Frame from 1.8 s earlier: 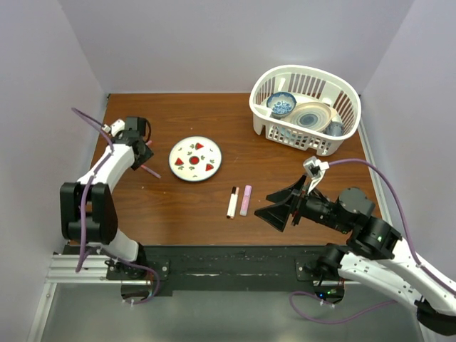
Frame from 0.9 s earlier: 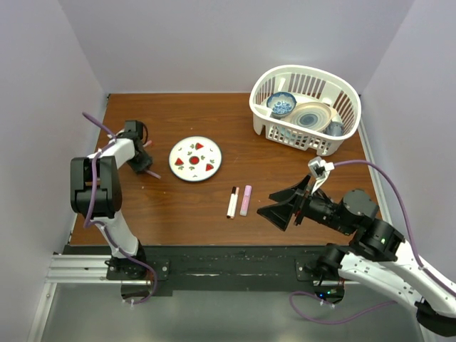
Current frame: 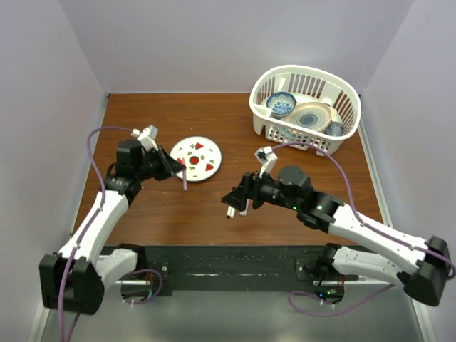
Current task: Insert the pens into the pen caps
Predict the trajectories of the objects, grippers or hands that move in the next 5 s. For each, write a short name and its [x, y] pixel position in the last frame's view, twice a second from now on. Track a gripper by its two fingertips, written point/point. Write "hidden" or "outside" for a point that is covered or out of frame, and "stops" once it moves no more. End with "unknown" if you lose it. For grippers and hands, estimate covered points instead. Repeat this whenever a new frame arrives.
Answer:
pink pen with red tip: [185, 175] [192, 181] [194, 181] [220, 178] [246, 181] [246, 184] [243, 181] [243, 180] [244, 179] [242, 181] [238, 186]
small translucent pink pen cap: hidden [147, 143] [147, 143] hidden [147, 143] [147, 143] [147, 143] [147, 144] [147, 145] [156, 150] [173, 160]
robot's left gripper: [183, 167]/[183, 167] [192, 173]/[192, 173] [192, 173]/[192, 173] [173, 153]/[188, 154] [127, 138]/[142, 130] [141, 149]/[144, 137] [146, 141]/[144, 129] [148, 146]/[146, 135] [148, 146]/[147, 140] [148, 153]/[147, 152] [159, 168]/[159, 167]
robot's right gripper: [222, 199]/[235, 193] [198, 192]/[204, 189] [188, 192]/[188, 192] [212, 190]/[212, 190] [247, 196]/[248, 196] [240, 196]/[240, 195] [237, 192]/[238, 192] [237, 191]/[237, 191] [239, 190]/[240, 190] [240, 190]/[241, 190] [246, 190]/[246, 189]

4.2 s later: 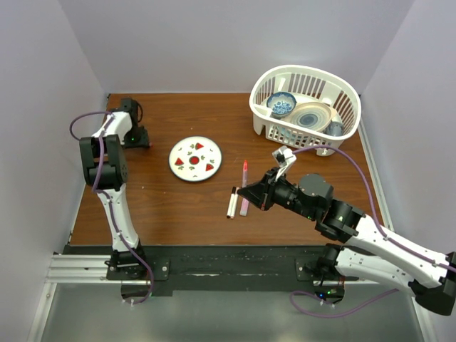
pink pen with red tip: [244, 178] [240, 183] [236, 188] [227, 197] [214, 208] [214, 207] [214, 204] stops
small translucent pink pen cap: [147, 145] [164, 155] [181, 164] [195, 170] [207, 173] [208, 175] [207, 179] [207, 181] [206, 177] stops
robot's left gripper: [148, 147]/[147, 145] [148, 164]/[148, 163] [173, 169]/[173, 168] [198, 164]/[199, 164] [209, 172]/[210, 173] [208, 176]/[209, 176] [207, 179]/[208, 179] [208, 182]/[208, 183] [208, 181]/[208, 181] [206, 175]/[206, 175] [206, 179]/[206, 180]
robot's right gripper: [239, 189]/[240, 189] [245, 188]/[245, 188] [244, 199]/[245, 199] [223, 209]/[224, 208] [211, 224]/[212, 223] [210, 221]/[211, 220] [211, 217]/[211, 217] [209, 215]/[209, 215] [208, 216]/[208, 215] [209, 219]/[209, 219] [208, 219]/[209, 219]

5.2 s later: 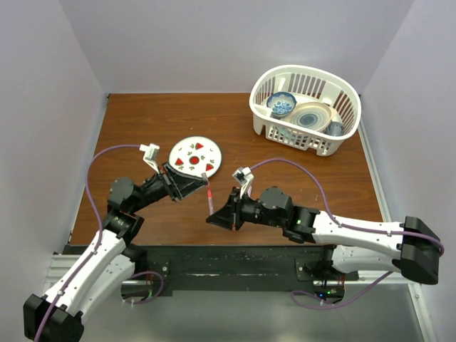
pink pen with red tip: [210, 204] [209, 203] [209, 203] [208, 199] [210, 200] [209, 203] [207, 203] [205, 197] [203, 192] [202, 192] [211, 200]
small translucent pink pen cap: [206, 179] [205, 183] [206, 187] [205, 185] [207, 186] [206, 189] [202, 190] [200, 185] [198, 180] [200, 178] [211, 185]
robot's left gripper: [206, 181]/[206, 181] [206, 186]/[206, 186] [207, 191]/[207, 191] [206, 188]/[207, 194] [206, 178]/[209, 183] [207, 183]/[207, 183] [203, 187]/[203, 187] [201, 181]/[201, 181] [200, 178]/[200, 178] [202, 171]/[202, 171] [215, 179]/[215, 179]
robot's right gripper: [207, 219]/[208, 218] [206, 218]/[207, 217] [207, 216]/[207, 216] [207, 214]/[207, 214] [208, 215]/[208, 215] [208, 217]/[209, 216] [208, 217]/[209, 216] [207, 208]/[208, 207] [206, 203]/[207, 202] [201, 201]/[201, 200] [227, 202]/[236, 191]

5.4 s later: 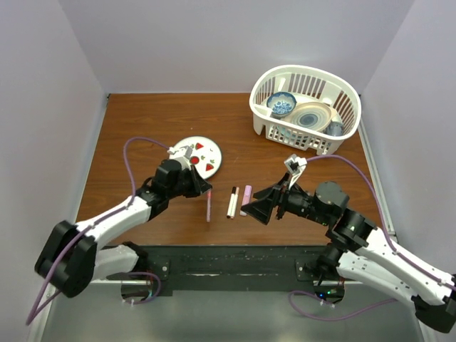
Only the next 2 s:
pink pen with red tip: [209, 205] [213, 204] [220, 207] [223, 209] [224, 209]
small translucent pink pen cap: [209, 192] [214, 191] [223, 195] [227, 197] [228, 197]
robot's left gripper: [209, 186]/[210, 186] [209, 184]/[214, 184] [201, 163]/[214, 167] [184, 166]/[201, 180] [185, 172]/[202, 185]
robot's right gripper: [241, 206]/[253, 195] [240, 205]/[253, 195] [248, 201]/[265, 194] [262, 189]/[283, 186] [266, 185]/[288, 183]

